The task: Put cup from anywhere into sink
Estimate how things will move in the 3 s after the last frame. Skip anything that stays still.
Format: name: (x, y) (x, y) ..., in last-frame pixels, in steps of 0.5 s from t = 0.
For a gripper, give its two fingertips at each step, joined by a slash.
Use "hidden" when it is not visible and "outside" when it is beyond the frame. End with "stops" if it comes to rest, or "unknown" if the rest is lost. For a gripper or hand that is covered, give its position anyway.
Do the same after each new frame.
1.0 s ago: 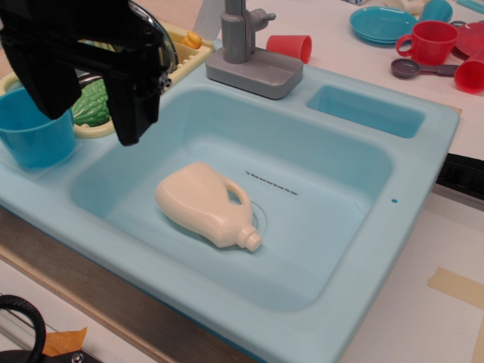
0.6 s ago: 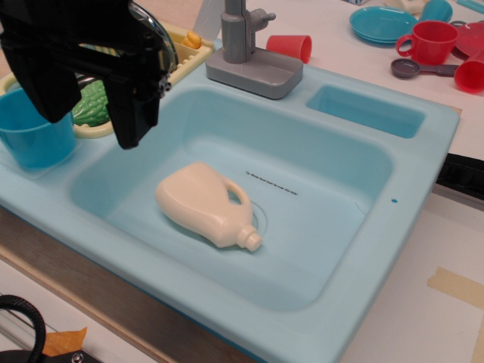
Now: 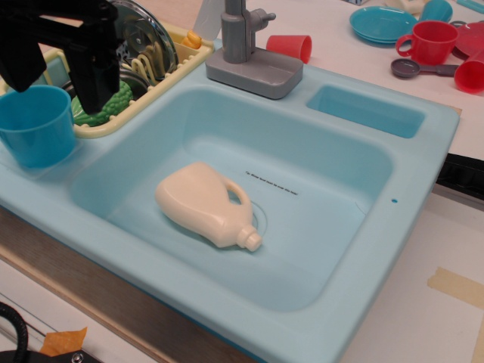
blue plastic cup: (36, 127) (36, 127) (35, 129) (36, 134) (85, 154) (195, 187) (305, 219)
black robot gripper: (20, 90)/(92, 113) (29, 111)/(92, 130) (31, 133)/(83, 150) (44, 147)/(74, 160) (83, 152)/(104, 162) (146, 156)/(174, 168) (209, 160)/(244, 173)

